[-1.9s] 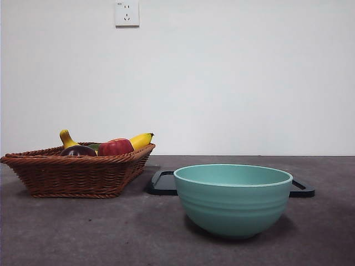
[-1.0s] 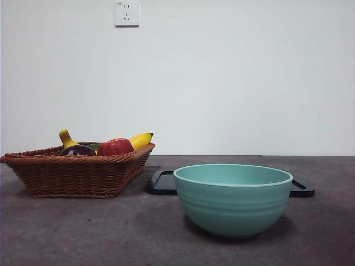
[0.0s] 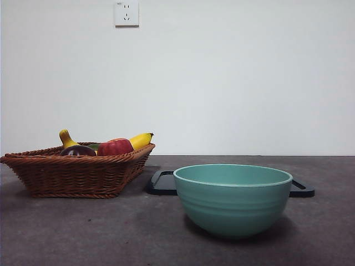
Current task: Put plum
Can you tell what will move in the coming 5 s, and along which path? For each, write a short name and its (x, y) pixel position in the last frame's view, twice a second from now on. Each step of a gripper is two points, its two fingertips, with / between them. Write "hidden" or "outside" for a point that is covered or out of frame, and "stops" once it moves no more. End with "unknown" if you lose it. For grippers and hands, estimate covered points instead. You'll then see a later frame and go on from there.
dark purple plum: (79, 161) (79, 161) (79, 161) (79, 161) (79, 161) (79, 161) (79, 161) (79, 161) (79, 161) (85, 149) (121, 81)
left gripper: outside outside outside outside (1, 46)/(36, 18) (26, 63)/(61, 42) (54, 101)/(90, 91) (64, 141)/(99, 138) (65, 162)/(99, 162) (70, 153)/(102, 152) (103, 87)/(139, 82)

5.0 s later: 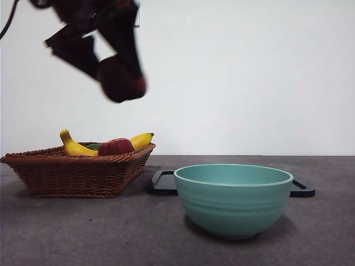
dark purple plum: (122, 79) (198, 129) (219, 178) (228, 191) (233, 192) (233, 192) (233, 192) (233, 192) (233, 192) (233, 191) (231, 143)
teal bowl: (233, 200) (233, 200) (230, 199) (231, 200) (231, 201) (232, 201) (232, 201) (232, 201) (232, 201) (232, 200) (230, 149)
left gripper: (104, 84)/(141, 79) (177, 133)/(221, 128) (202, 179)/(246, 180) (210, 191)/(256, 193) (200, 106)/(243, 93) (97, 37)/(131, 17) (54, 59)/(79, 3) (49, 69)/(73, 3) stops
right gripper: outside outside outside outside outside outside outside (297, 66)/(337, 103) (269, 138)/(297, 152) (262, 184)/(272, 183) (258, 139)/(266, 140)

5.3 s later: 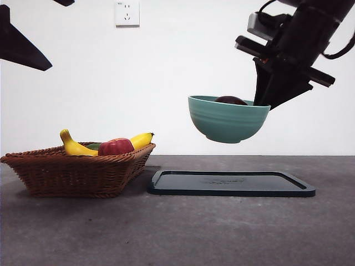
dark purple plum: (230, 114) (224, 152) (222, 162) stops
teal bowl: (229, 119) (223, 157) (221, 167) stops
left gripper: (49, 69)/(73, 3) (48, 69)/(71, 4) (48, 69)/(71, 4) (48, 69)/(71, 4) (48, 69)/(71, 4) (48, 69)/(71, 4) (112, 35)/(142, 0) (178, 84)/(213, 61) (202, 139)/(236, 128) (208, 157)/(242, 154) (210, 160)/(240, 158)
right gripper: (256, 111)/(262, 114) (246, 149)/(255, 153) (262, 75)/(280, 82) outside outside outside outside outside outside outside outside

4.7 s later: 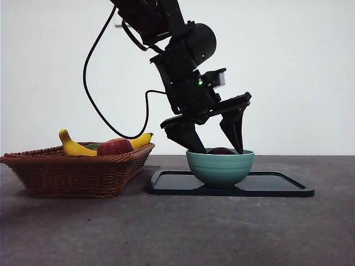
dark purple plum: (222, 162) (223, 162) (217, 119) (168, 19) (89, 15) (72, 103) (76, 156) (77, 162) stops
left gripper: (209, 158)/(242, 155) (211, 161)/(240, 159) (205, 120)/(232, 116) outside (58, 17)/(90, 4) (56, 102)/(86, 94) (64, 154)/(93, 153) (62, 143)/(95, 139) (62, 108)/(98, 99) (49, 64)/(80, 20) (43, 56)/(72, 4)

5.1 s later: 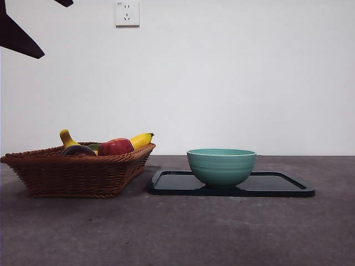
teal bowl: (221, 167) (221, 167) (221, 167) (220, 167) (222, 116) (264, 22) (252, 129) (231, 195) (232, 199) stops
right gripper: outside (290, 46)/(314, 61) (247, 113)/(267, 120) (245, 151)/(253, 154) (248, 110)/(253, 112) (300, 16)/(306, 20) (284, 113)/(293, 117) (262, 178)/(270, 180) (258, 142)/(275, 147) (267, 61)/(291, 74) (342, 22)/(352, 46)

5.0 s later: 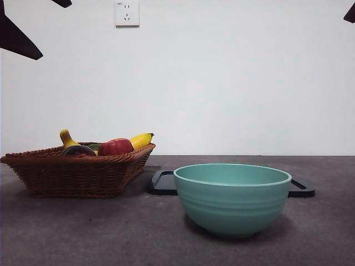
left gripper: (41, 58)/(69, 6) (41, 58)/(69, 6) (42, 54)/(67, 10) (50, 39)/(58, 28) (52, 37)/(56, 31) (50, 14)/(55, 9) outside outside outside outside outside
right gripper: (345, 20)/(354, 44) (345, 20)/(354, 44) (345, 19)/(354, 43) (336, 5)/(342, 14) (330, 1)/(336, 7) stops

